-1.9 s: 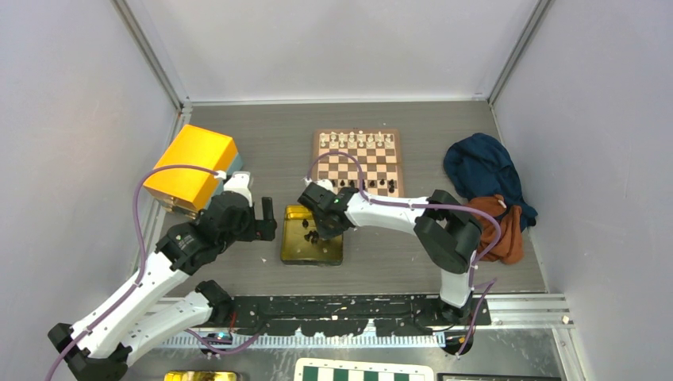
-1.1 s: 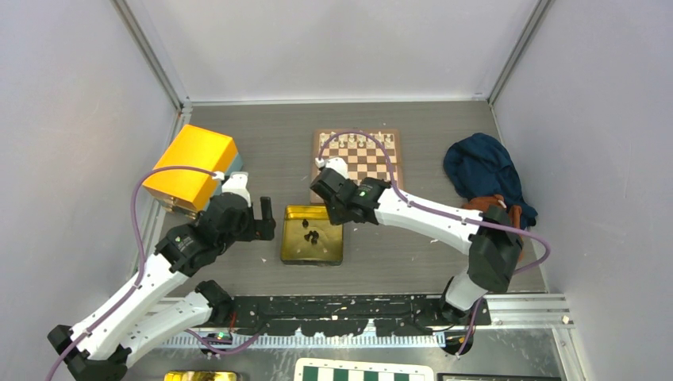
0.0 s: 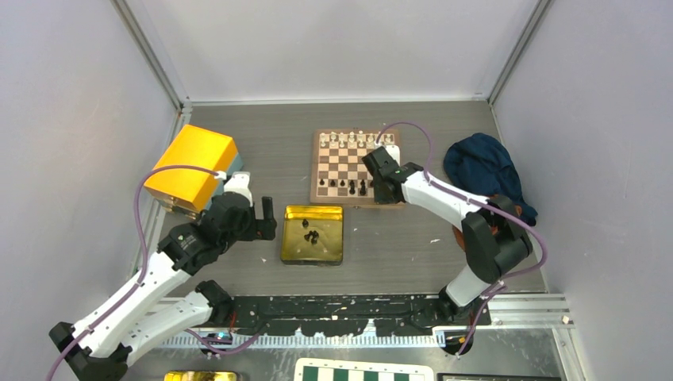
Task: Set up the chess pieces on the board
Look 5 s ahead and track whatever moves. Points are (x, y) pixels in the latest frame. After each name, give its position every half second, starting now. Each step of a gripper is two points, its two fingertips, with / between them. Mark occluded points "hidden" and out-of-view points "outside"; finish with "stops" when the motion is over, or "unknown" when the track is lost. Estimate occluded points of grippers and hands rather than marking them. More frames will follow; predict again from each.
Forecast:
robot's right gripper: (384, 199)/(387, 199) (382, 193)/(385, 193) (381, 191)/(384, 191) (382, 192)/(384, 192) (382, 192)/(385, 192) (382, 193)/(385, 192) (381, 192)/(386, 192) (380, 188)/(385, 187) (343, 212)/(348, 209) (321, 231)/(326, 228) (311, 233)/(317, 230)

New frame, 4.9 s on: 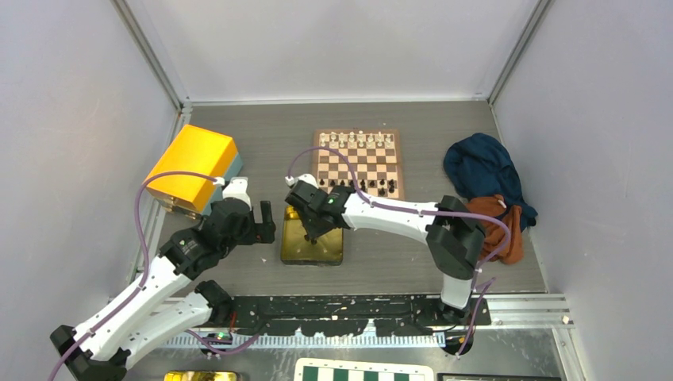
black chess piece: (316, 234) (316, 234) (316, 234) (316, 234) (316, 234) (316, 234) (317, 227) (339, 204) (361, 196) (372, 193) (373, 192)
robot's right gripper: (312, 233)/(318, 230) (308, 229)/(316, 225) (307, 224)/(314, 220) (309, 226)/(317, 223) (313, 232)/(321, 228) (317, 233)/(320, 231) (318, 228)/(320, 227) (338, 197)/(341, 196) (362, 192)/(365, 192) (372, 190)/(375, 189) (374, 191)/(377, 191)

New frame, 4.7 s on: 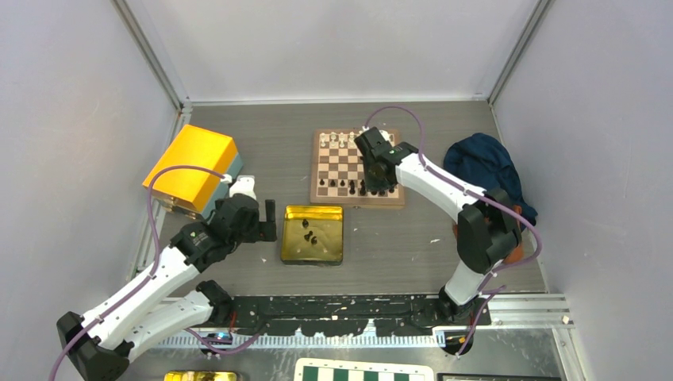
robot's right gripper: (373, 189)/(376, 189) (374, 191)/(377, 191) (374, 192)/(377, 191) (373, 190)/(376, 190) (372, 188)/(375, 188) (371, 189)/(376, 188) (371, 184)/(377, 183) (337, 185)/(347, 182) (312, 214)/(321, 209) (303, 220)/(312, 215) (301, 222)/(309, 217)

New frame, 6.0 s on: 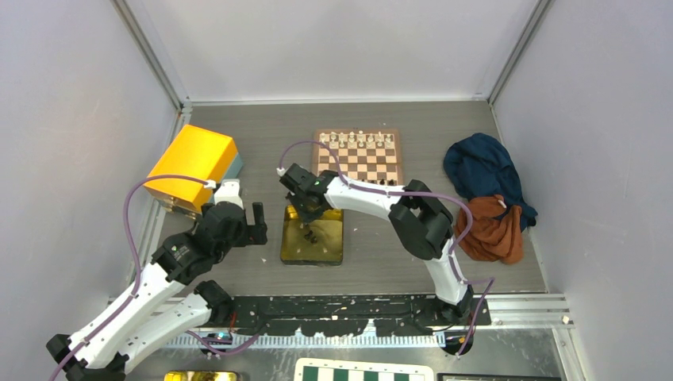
black chess piece: (305, 222) hidden hidden (341, 192) stops
robot's right gripper: (305, 223)/(307, 221) (307, 204)/(309, 203) (332, 186)/(334, 185) (340, 187)/(343, 186) (342, 191)/(345, 190) stops

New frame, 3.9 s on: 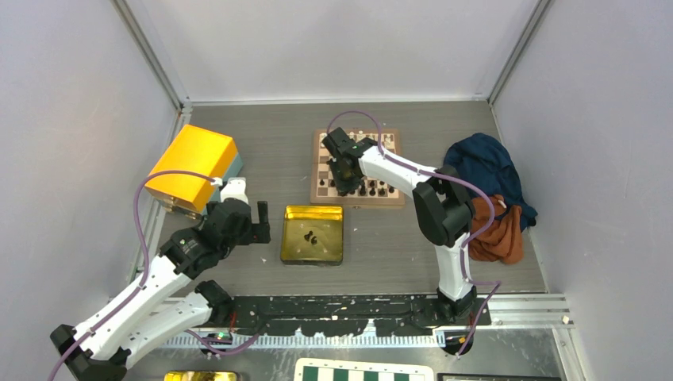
robot's right gripper: (343, 193)/(345, 192) (342, 192)/(345, 191) (341, 194)/(347, 193) (342, 195)/(348, 193) (341, 194)/(348, 192) (328, 197)/(339, 192) (317, 234)/(327, 225) (314, 243)/(322, 233) (313, 245)/(320, 235) (309, 241)/(315, 231) (310, 242)/(314, 234)

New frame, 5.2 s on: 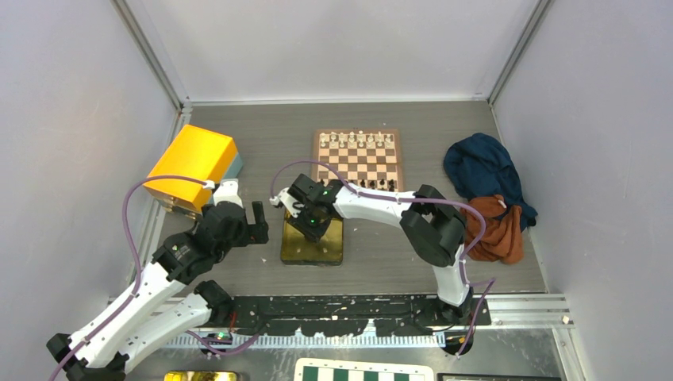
black chess piece: (314, 240) (314, 239) (314, 238) (314, 236) (307, 219) (316, 196) (324, 189) (330, 187) stops
robot's right gripper: (311, 241)/(314, 235) (312, 239)/(313, 237) (312, 238)/(313, 237) (311, 234)/(312, 232) (304, 215)/(305, 214) (315, 190)/(317, 189) (326, 186)/(327, 186) (330, 184)/(332, 183) stops

